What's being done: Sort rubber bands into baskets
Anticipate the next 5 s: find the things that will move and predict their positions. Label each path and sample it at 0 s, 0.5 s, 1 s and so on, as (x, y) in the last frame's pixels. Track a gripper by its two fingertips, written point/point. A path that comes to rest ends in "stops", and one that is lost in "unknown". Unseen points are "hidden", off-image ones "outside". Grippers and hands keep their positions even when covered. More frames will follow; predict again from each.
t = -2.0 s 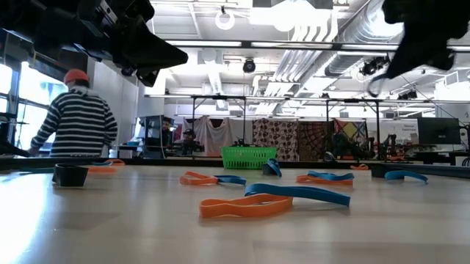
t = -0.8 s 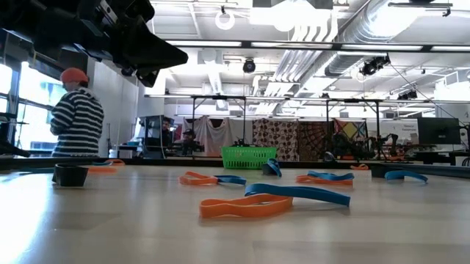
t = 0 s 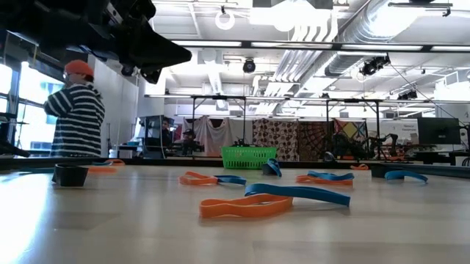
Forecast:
black rubber band: (385, 172) (385, 172) (385, 172) (385, 172) (385, 172) (385, 172) (383, 171) (382, 171) (379, 170) (351, 153) (277, 114)
robot's left gripper: (190, 56)/(190, 56) (181, 37)/(181, 37) (177, 48)/(177, 48) (176, 51)/(176, 51) (176, 51)/(176, 51) (176, 52)/(176, 52) (176, 52)/(176, 52) (176, 55)/(176, 55) (176, 55)/(176, 55) (178, 57)/(178, 57) (180, 41)/(180, 41)
robot's right gripper: outside (437, 78)/(438, 80) (371, 102)/(375, 102) (375, 145)/(382, 143) (378, 167)/(385, 166) (374, 168)/(379, 168) (353, 163)/(354, 163) (355, 141)/(356, 141) (387, 173)/(385, 171) (360, 162)/(361, 162) (270, 105)/(270, 105)

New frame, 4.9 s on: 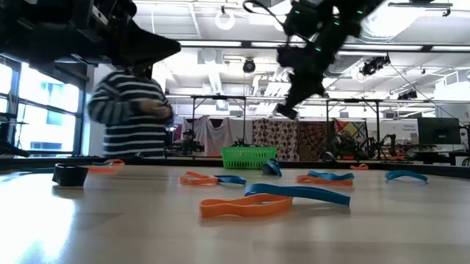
black rubber band: (286, 111) (250, 122) hidden hidden hidden hidden hidden hidden hidden hidden hidden
orange rubber band: (198, 179) (198, 179) (198, 179) (198, 179) (198, 179) (198, 179) (198, 179) (198, 179) (199, 179) (165, 156) (112, 122)
robot's left gripper: (180, 47)/(180, 47) (180, 41)/(180, 41) (180, 44)/(180, 44) (180, 46)/(180, 46) (179, 52)/(179, 52) (172, 83)/(172, 83) (167, 107)/(164, 105) (186, 163)/(178, 165) (190, 186)/(182, 190) (157, 175)/(157, 175) (29, 63)/(29, 63)
robot's right gripper: (287, 112)/(287, 112) (249, 120)/(249, 120) (251, 150)/(251, 150) (245, 135)/(250, 136) (226, 117)/(227, 117) (246, 102)/(246, 102) (279, 94)/(279, 94) (284, 87)/(284, 87) stops

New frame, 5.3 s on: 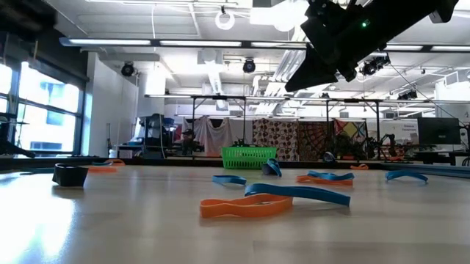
blue rubber band: (38, 171) (38, 171) (38, 171) (38, 171) (38, 171) (38, 171) (38, 171) (38, 171) (77, 141) (178, 65) (221, 36)
robot's left gripper: outside outside outside outside (55, 111)/(55, 111) (61, 146)/(60, 145) (46, 161)/(46, 164) (39, 170)/(39, 171) (77, 138)/(77, 138) (175, 55)/(175, 55) (218, 25)/(218, 25)
robot's right gripper: (286, 88)/(286, 88) (286, 88)/(286, 88) (286, 88)/(286, 88) (286, 89)/(286, 89) (286, 89)/(286, 89) (287, 89)/(287, 89) (287, 89)/(287, 89) (287, 89)/(287, 89) (279, 85)/(279, 86) (244, 55)/(247, 53) (237, 42)/(240, 41)

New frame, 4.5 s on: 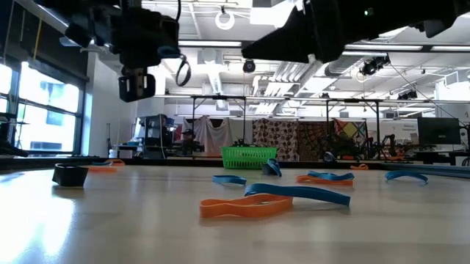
blue rubber band: (178, 65) (221, 36) (232, 24) (254, 20) (384, 17) hidden hidden hidden hidden hidden hidden
robot's left gripper: (175, 55)/(175, 55) (218, 25)/(218, 25) (226, 14)/(226, 14) (228, 23)/(223, 8) (227, 59)/(222, 44) (199, 74)/(198, 66) (169, 113)/(170, 108) (141, 119)/(143, 118) (130, 143)/(132, 144) (122, 153)/(126, 157) (115, 162)/(118, 165)
robot's right gripper: (244, 55)/(247, 53) (237, 42)/(240, 41) (229, 24)/(230, 24) (244, 28)/(244, 28) (349, 13)/(349, 13) outside outside outside outside outside outside

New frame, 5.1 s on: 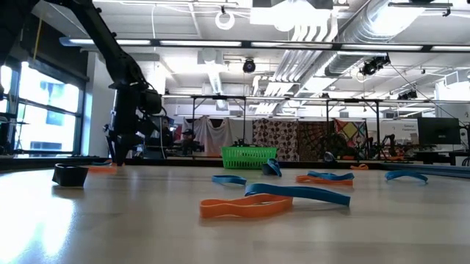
orange rubber band: (115, 163) (116, 162) (119, 144) (125, 115) (151, 99) (111, 78) (20, 37) hidden hidden hidden hidden
robot's left gripper: (114, 162)/(118, 166) (119, 163)/(119, 163) (118, 149)/(118, 149) (128, 107)/(128, 107) (158, 90)/(158, 90) (118, 64)/(118, 64) outside outside outside outside (37, 77)/outside
robot's right gripper: outside outside outside outside outside outside (452, 74)/(445, 84) (394, 92)/(394, 93) (361, 98)/(361, 98) (356, 98)/(356, 98) (349, 93)/(349, 93)

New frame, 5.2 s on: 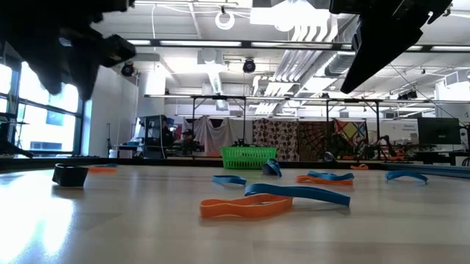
black rubber band: (70, 175) (70, 175) (73, 173) (100, 160) (159, 138) (218, 115) (232, 126) (235, 146) hidden hidden hidden
robot's left gripper: (84, 99)/(56, 93) (95, 157)/(59, 155) (75, 180)/(45, 180) (103, 161)/(102, 161) (183, 116)/(183, 116) (220, 108)/(220, 108) (229, 137)/(229, 137) (230, 148)/(230, 148) (227, 148)/(228, 149) (230, 143)/(231, 144) (251, 116)/(251, 116)
robot's right gripper: (345, 91)/(345, 91) (344, 91)/(344, 91) (344, 91)/(344, 91) (344, 90)/(344, 90) (338, 87)/(338, 87) (333, 87)/(333, 87) (332, 87)/(332, 87) (330, 86)/(330, 86) (330, 86)/(330, 86) (330, 86)/(330, 86) (322, 94)/(322, 94)

